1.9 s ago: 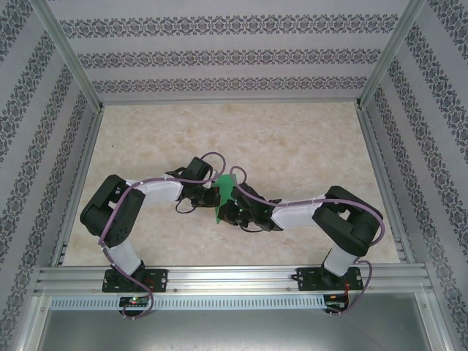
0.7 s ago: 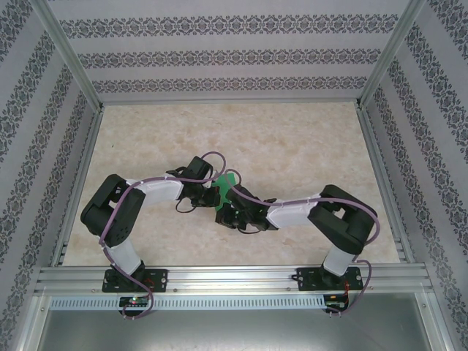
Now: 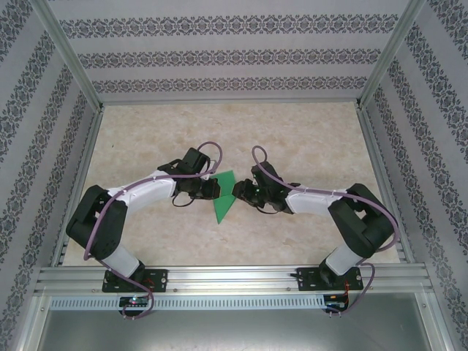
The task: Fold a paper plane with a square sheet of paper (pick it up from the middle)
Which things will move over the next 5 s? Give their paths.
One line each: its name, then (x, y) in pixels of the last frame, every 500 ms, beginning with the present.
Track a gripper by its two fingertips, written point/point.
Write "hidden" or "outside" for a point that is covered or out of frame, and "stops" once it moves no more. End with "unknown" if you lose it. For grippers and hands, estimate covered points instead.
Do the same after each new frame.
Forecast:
robot's left gripper: (216, 195)/(218, 195) (216, 199)/(217, 199) (214, 202)/(215, 202) (210, 203)/(214, 203) (206, 206)/(214, 207) (212, 214)/(220, 218) (213, 212)/(220, 215) (212, 213)/(219, 216) (214, 214)/(217, 215) (212, 212)/(216, 214) (213, 212)/(214, 213)
robot's right gripper: (233, 193)/(240, 197) (226, 197)/(233, 200) (222, 195)/(228, 197) (224, 197)/(225, 198) (224, 201)/(225, 202) (224, 201)/(225, 201) (224, 200)/(225, 201) (223, 199)/(225, 201) stops

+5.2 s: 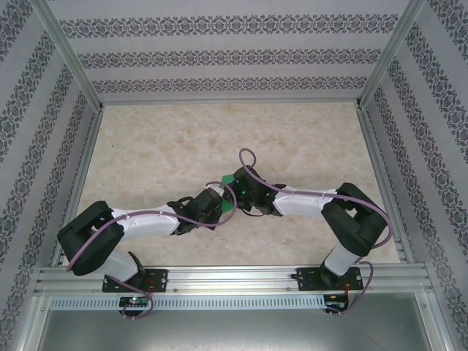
robot's right gripper: (223, 195)/(227, 198) (231, 182)/(238, 186) (216, 196)/(219, 197) (210, 194)/(213, 195) (213, 192)/(216, 193) (213, 192)/(216, 194) (211, 192)/(214, 193) stops

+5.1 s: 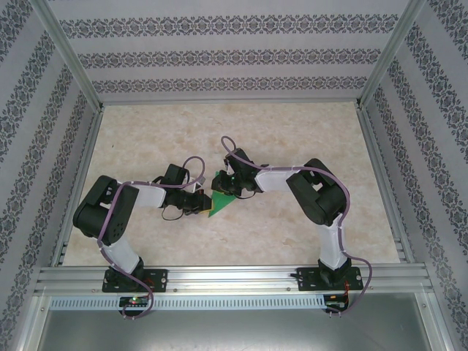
robot's left gripper: (212, 208)/(213, 208) (211, 209)/(212, 209) (205, 209)/(209, 207) (210, 201)/(212, 200) (212, 210)/(214, 208) (212, 211)/(213, 210) (210, 215)/(211, 214) (206, 223)/(207, 223) (209, 202)/(211, 202) (215, 204)/(216, 203) (215, 208)/(215, 208)

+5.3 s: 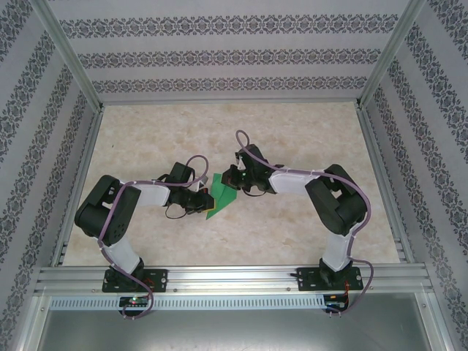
robot's right gripper: (221, 182)/(222, 183) (214, 196)/(214, 196) (218, 190)/(219, 190) (226, 176)/(227, 176) (231, 170)/(232, 171) (225, 166)/(227, 167) (218, 192)/(219, 192) (227, 184)/(228, 184) (242, 170)/(244, 171) (221, 177)/(223, 177) (223, 182)/(225, 183)

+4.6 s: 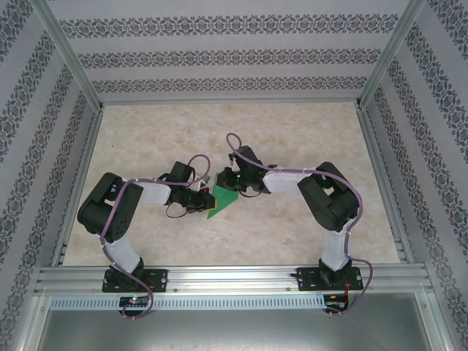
robot's left gripper: (216, 210)/(216, 210) (216, 210)/(216, 210) (216, 210)/(216, 210) (216, 209)/(216, 209) (213, 206)/(214, 205) (214, 209)/(216, 208) (209, 215)/(211, 215) (211, 206)/(214, 204) (212, 218)/(215, 216) (207, 222)/(210, 221) (200, 204)/(203, 203)
robot's right gripper: (218, 183)/(219, 183) (228, 177)/(229, 177) (231, 168)/(233, 169) (219, 187)/(220, 188) stops

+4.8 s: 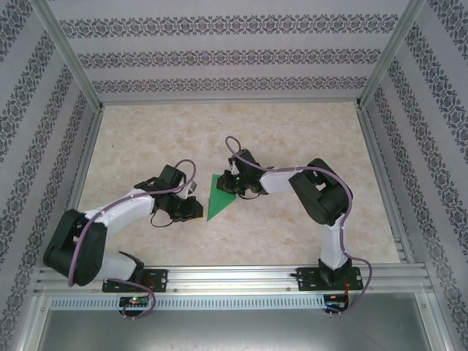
green folded paper plane: (222, 195) (222, 194) (222, 193) (222, 193) (222, 193) (222, 194) (223, 195) (223, 195) (228, 194) (251, 193) (252, 203)
robot's left gripper: (200, 218)/(203, 217) (205, 202)/(208, 201) (211, 196)/(214, 195) (211, 199)/(214, 198) (211, 199)/(214, 199) (212, 199)/(214, 199) (214, 200)/(216, 200) (215, 202)/(218, 201) (214, 203)/(217, 203) (196, 185)/(204, 183) (170, 183)/(180, 179)
robot's right gripper: (217, 187)/(218, 188) (221, 179)/(224, 180) (234, 194)/(241, 197) (231, 195)/(238, 198) (231, 195)/(237, 199) (228, 194)/(234, 197) (223, 190)/(229, 194) (221, 190)/(225, 193) (225, 193)/(225, 193) (252, 179)/(253, 179) (252, 190)/(253, 189)

